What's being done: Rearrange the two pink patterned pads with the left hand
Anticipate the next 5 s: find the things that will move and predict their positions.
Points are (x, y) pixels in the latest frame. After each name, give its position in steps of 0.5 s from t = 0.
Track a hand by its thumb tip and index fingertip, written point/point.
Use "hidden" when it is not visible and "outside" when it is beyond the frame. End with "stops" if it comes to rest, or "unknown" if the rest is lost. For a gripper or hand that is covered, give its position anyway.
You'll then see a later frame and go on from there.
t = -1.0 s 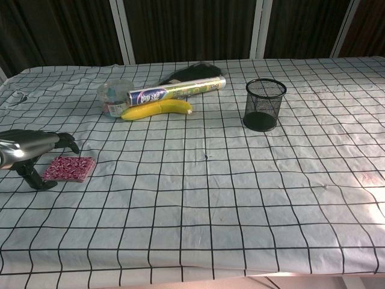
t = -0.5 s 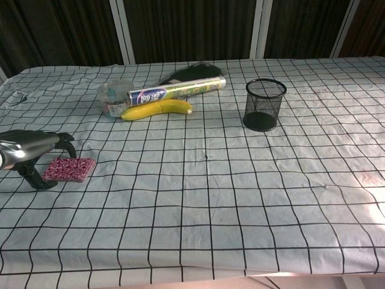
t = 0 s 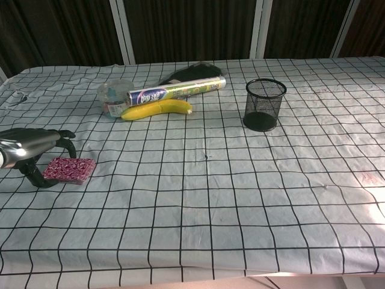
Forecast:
pink patterned pad: (69, 169) (64, 162) (22, 165) (9, 182) stops
pink patterned pad: (70, 172) (70, 172) (70, 172) (70, 172) (70, 172) (70, 172) (69, 173) (69, 174) (69, 174) (68, 173) (45, 170)
five-fingered robot hand: (58, 181)/(74, 158) (56, 175)/(70, 151) (12, 179)/(29, 154) (3, 194)/(15, 162) (19, 193)/(31, 151) (48, 191)/(71, 155) (56, 189)/(74, 163) (57, 188)/(74, 164) (57, 187)/(74, 163) (57, 184)/(73, 161) (31, 184)/(51, 158)

